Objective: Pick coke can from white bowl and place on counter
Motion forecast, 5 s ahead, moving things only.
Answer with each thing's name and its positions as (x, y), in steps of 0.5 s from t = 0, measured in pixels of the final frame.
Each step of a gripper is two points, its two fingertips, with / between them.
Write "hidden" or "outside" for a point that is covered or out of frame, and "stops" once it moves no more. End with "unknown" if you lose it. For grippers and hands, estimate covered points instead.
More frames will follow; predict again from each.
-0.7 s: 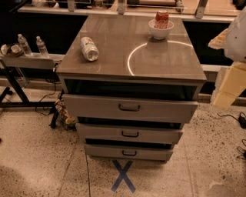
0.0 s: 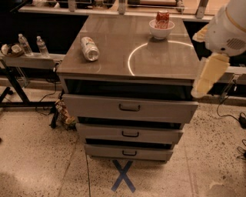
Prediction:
robot gripper with yellow fingers: (195, 95)/(194, 38) (188, 80)/(192, 37) (180, 65)/(191, 36) (175, 51)/(189, 33) (173, 39)/(188, 25) (171, 31)/(187, 20) (163, 27)/(178, 17) (152, 22)/(166, 14) (147, 21)/(161, 13) (147, 20)/(160, 13) (150, 18)/(160, 12)

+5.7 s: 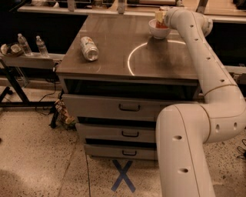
red coke can: (163, 18) (162, 9) (160, 5) (160, 5) (162, 13) (165, 26) (169, 38) (164, 44) stops
robot gripper with yellow fingers: (156, 15)/(161, 12) (156, 4)/(161, 3) (155, 0)/(160, 0) (155, 0)/(160, 0) (157, 9)/(162, 7) (159, 21)/(165, 17) (161, 34)/(168, 27) (156, 42)/(162, 34) (155, 45)/(160, 37) (153, 49)/(167, 34) (155, 50)/(177, 30)

